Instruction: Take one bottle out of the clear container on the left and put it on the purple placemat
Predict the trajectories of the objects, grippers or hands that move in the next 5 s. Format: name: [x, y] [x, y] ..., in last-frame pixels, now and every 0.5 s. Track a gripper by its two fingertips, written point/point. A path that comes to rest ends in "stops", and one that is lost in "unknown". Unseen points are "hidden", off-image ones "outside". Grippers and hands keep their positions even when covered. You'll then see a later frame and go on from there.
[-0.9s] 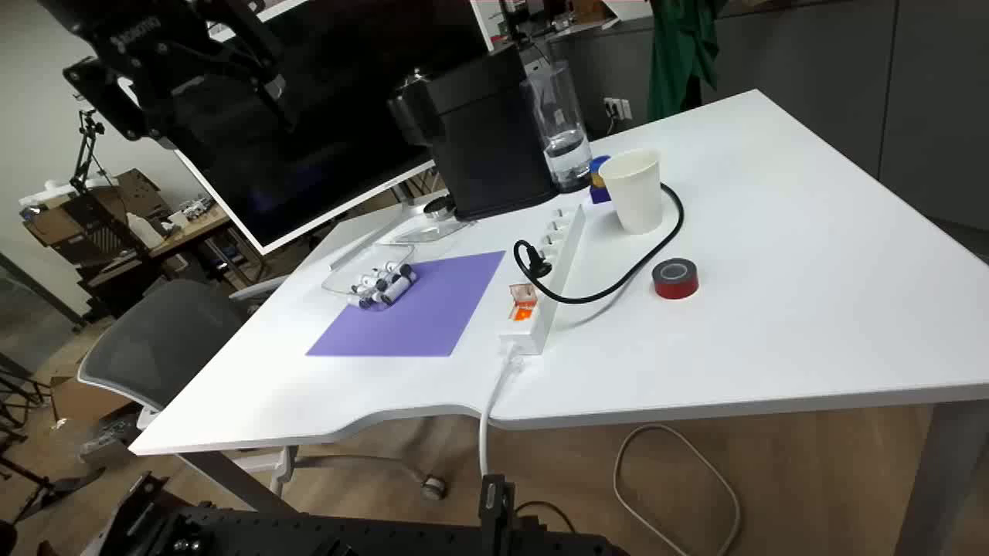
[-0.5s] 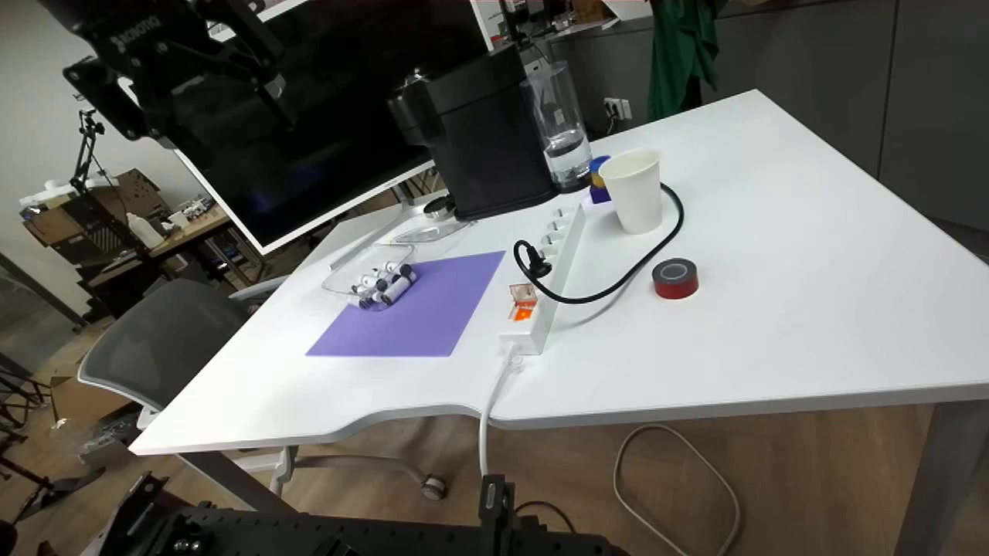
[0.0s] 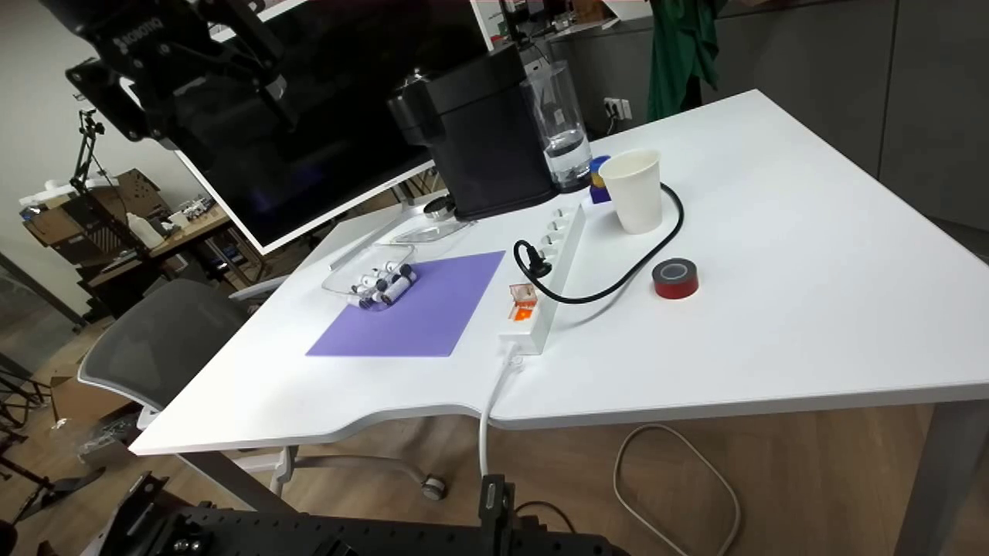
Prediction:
small white bottle with dark cap: [372, 283] [372, 283] [372, 283] [372, 283] [372, 283] [372, 283] [372, 283] [372, 283] [372, 283] [374, 280] [363, 248]
gripper: [293, 122]/[217, 161] [334, 156]/[270, 193] [362, 198]/[310, 229] [368, 218]/[321, 246] [370, 215]/[325, 243] [372, 232]/[333, 258] [389, 250]/[351, 274] [392, 259]/[356, 282] [392, 263]/[364, 281] [383, 274]/[370, 282] [372, 246]/[361, 253]

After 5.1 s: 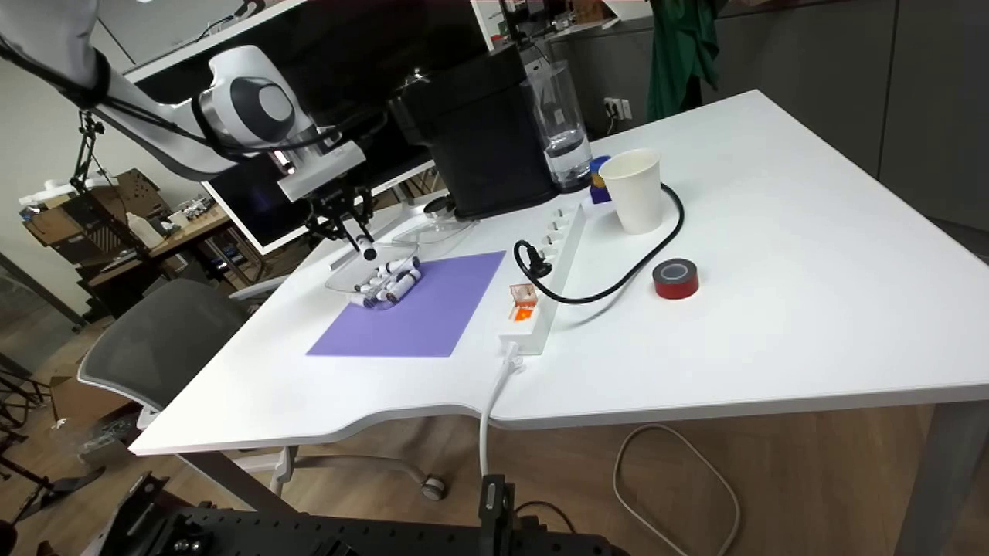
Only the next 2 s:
small white bottle with dark cap: [362, 242] [373, 224] [409, 248] [429, 277] [437, 290]
gripper: [371, 240]/[360, 248] [384, 217]/[373, 225] [426, 244]/[413, 251] [440, 270]/[426, 276] [448, 260]/[412, 275]

